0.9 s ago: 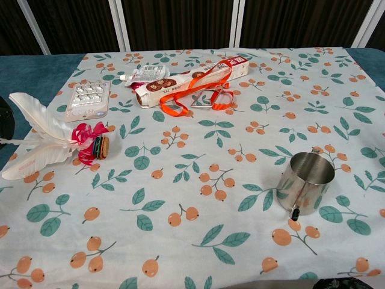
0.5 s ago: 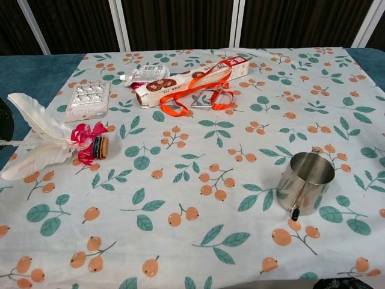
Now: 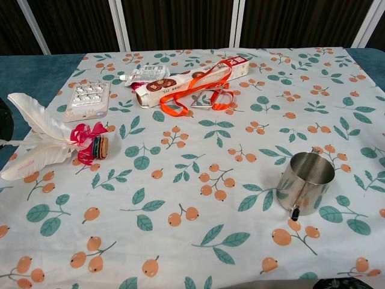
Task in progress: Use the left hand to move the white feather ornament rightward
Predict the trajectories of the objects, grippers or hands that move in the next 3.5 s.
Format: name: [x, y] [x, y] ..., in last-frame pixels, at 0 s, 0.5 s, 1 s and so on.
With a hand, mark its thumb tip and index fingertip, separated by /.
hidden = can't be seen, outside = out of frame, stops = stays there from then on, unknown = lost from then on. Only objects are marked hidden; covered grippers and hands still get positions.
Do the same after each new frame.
white feather shuttlecock ornament: [57, 140] [59, 137] [67, 123] [82, 114] [95, 112] [100, 113] stops
left robot hand: [3, 144]/[8, 138] [7, 137]/[11, 131] [25, 114]/[31, 108] [64, 106]/[69, 101] [88, 112]/[105, 99] [89, 108]/[126, 76] [75, 64]/[115, 17] outside

